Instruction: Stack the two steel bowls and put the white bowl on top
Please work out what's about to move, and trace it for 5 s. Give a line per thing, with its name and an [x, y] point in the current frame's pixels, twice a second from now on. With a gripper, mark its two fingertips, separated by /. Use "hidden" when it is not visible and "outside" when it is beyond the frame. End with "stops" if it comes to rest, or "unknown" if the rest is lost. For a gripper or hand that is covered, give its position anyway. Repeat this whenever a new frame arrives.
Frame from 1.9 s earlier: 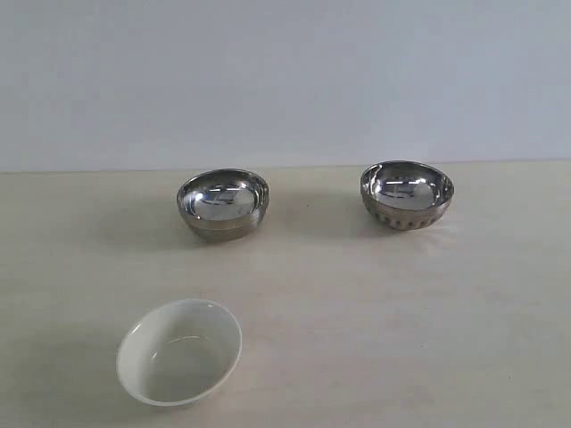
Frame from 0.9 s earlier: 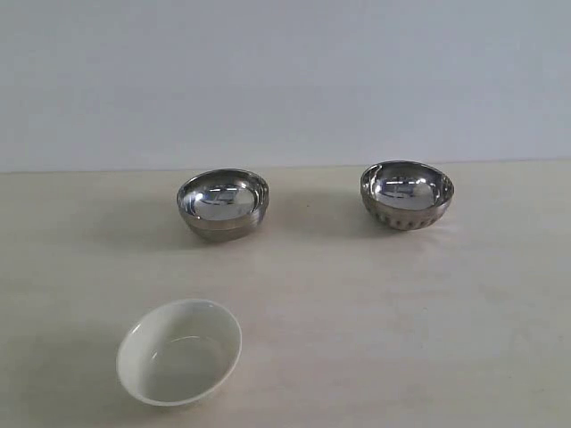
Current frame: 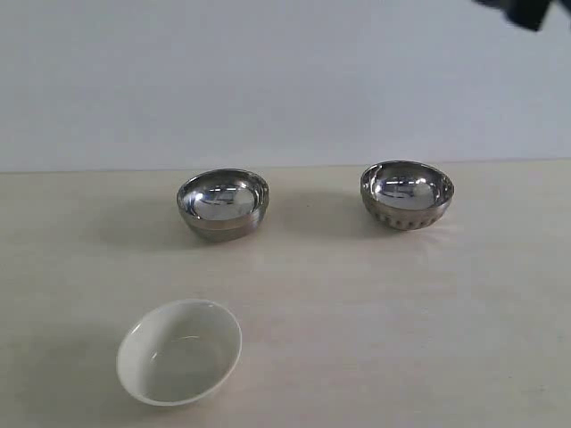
smooth steel bowl: [223, 205] [223, 205] [223, 205] [223, 205] [223, 205] [215, 205] [204, 202] [207, 184] [238, 176] [301, 208] [351, 297]
robot's right gripper: outside/[562, 5] [265, 138]/[334, 143] [240, 189]/[298, 195] [231, 206]/[285, 216] [225, 200]/[278, 214] [223, 201]/[268, 213] [244, 202]/[247, 203] [244, 193]/[245, 193] [273, 161]/[274, 161] [359, 194]/[359, 194] [406, 277]/[407, 277]

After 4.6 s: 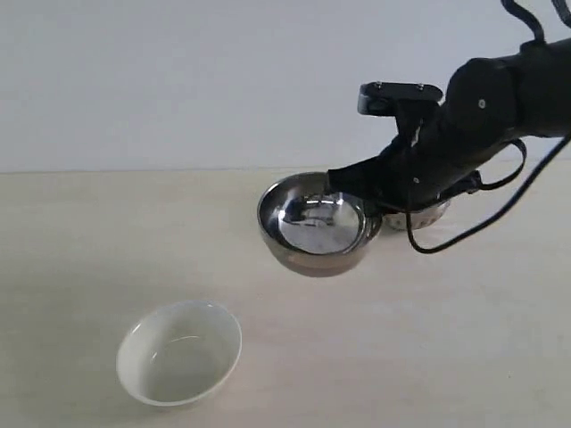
smooth steel bowl: [319, 224] [360, 315] [345, 335] [346, 339] [339, 338] [330, 338] [324, 330] [326, 338] [327, 341] stops
robot's right gripper: [370, 208]/[370, 208] [411, 292]/[412, 292] [398, 311]/[398, 311] [398, 311]/[398, 311] [399, 316]/[399, 315] [382, 312]/[383, 312] [379, 319]/[380, 318] [378, 309]/[379, 309] [377, 319]/[377, 319] [376, 321]/[379, 320] [347, 278]/[384, 268]

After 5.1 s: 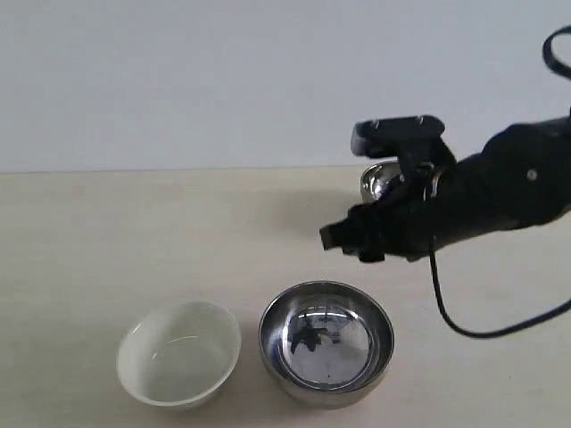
dimpled steel bowl: [407, 195] [407, 195] [406, 194] [402, 188] [401, 181] [390, 192] [324, 274] [320, 305] [322, 318] [325, 326] [325, 330]
robot's right gripper: [344, 246]/[382, 238] [419, 141]/[471, 146] [418, 174]/[461, 181] [421, 196]/[439, 199] [421, 127]/[438, 130] [397, 195]/[416, 197] [344, 242]/[364, 240] [343, 274]/[362, 272] [343, 285]/[362, 283] [335, 289]/[368, 285] [314, 245]/[358, 238]

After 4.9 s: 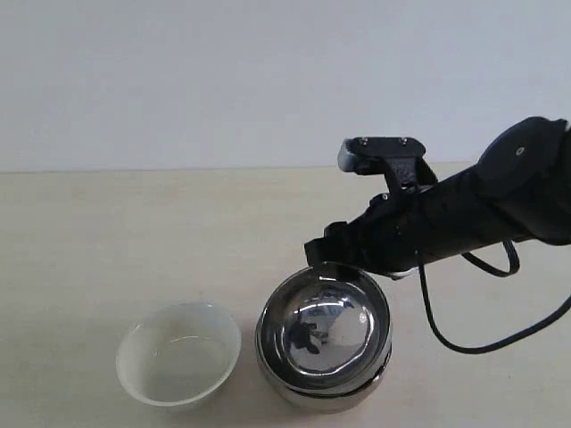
dimpled steel bowl: [325, 330] [324, 331] [324, 332] [324, 333] [319, 343] stops
white bowl: [179, 353] [179, 353] [179, 353] [179, 353] [179, 353] [179, 353] [179, 353] [179, 353] [179, 353] [179, 353] [175, 342]
robot's right gripper: [316, 263]/[359, 256] [335, 238]/[335, 238] [353, 262]/[353, 262] [354, 269]/[354, 269] [353, 280]/[353, 280] [354, 253]/[354, 253] [272, 275]/[275, 273] [118, 396]/[170, 336] [84, 416]/[125, 359] [119, 425]/[153, 371] [137, 395]/[139, 392]

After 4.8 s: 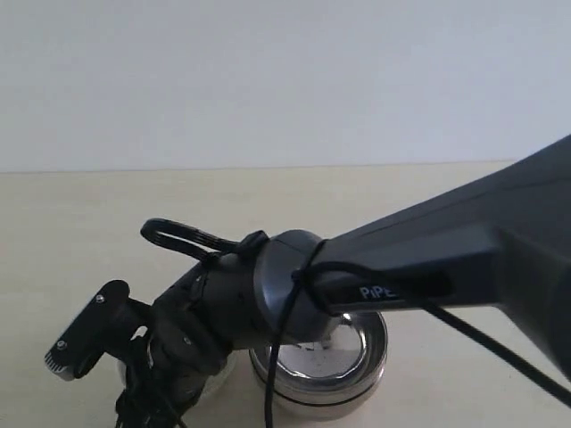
smooth steel bowl: [319, 354] [319, 354] [319, 354] [319, 354] [314, 358] [310, 363] stops
dimpled steel bowl: [319, 343] [319, 343] [319, 343] [319, 343] [314, 348] [310, 352] stops
white bowl: [178, 353] [171, 325] [203, 238] [337, 301] [326, 319] [315, 336] [309, 346] stops
robot's right gripper: [138, 426]/[161, 389] [130, 390]/[131, 388] [148, 286]/[149, 285] [281, 321]/[281, 319] [278, 371]/[278, 369] [262, 388]/[287, 354] [237, 346]/[266, 311] [247, 341]/[248, 341] [251, 363]/[252, 363] [256, 384]/[257, 384] [282, 308]/[282, 307]

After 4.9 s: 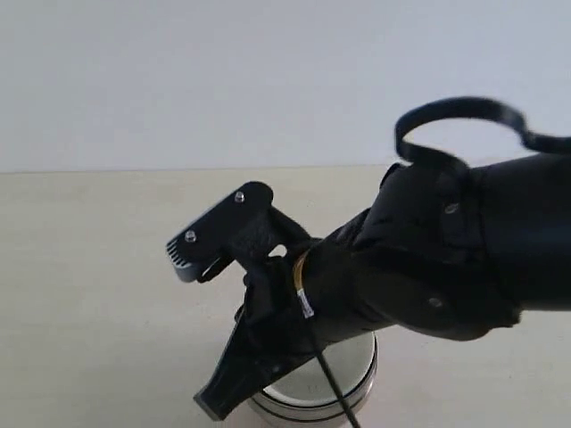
robot's right gripper: [248, 335]/[248, 335] [362, 301]/[362, 301] [348, 307]/[348, 307] [285, 286]/[285, 286] [294, 298]/[294, 298] [284, 275]/[284, 275] [289, 296]/[289, 296] [297, 247]/[297, 247] [354, 311]/[354, 311] [347, 316]/[347, 316] [290, 265]/[290, 265]

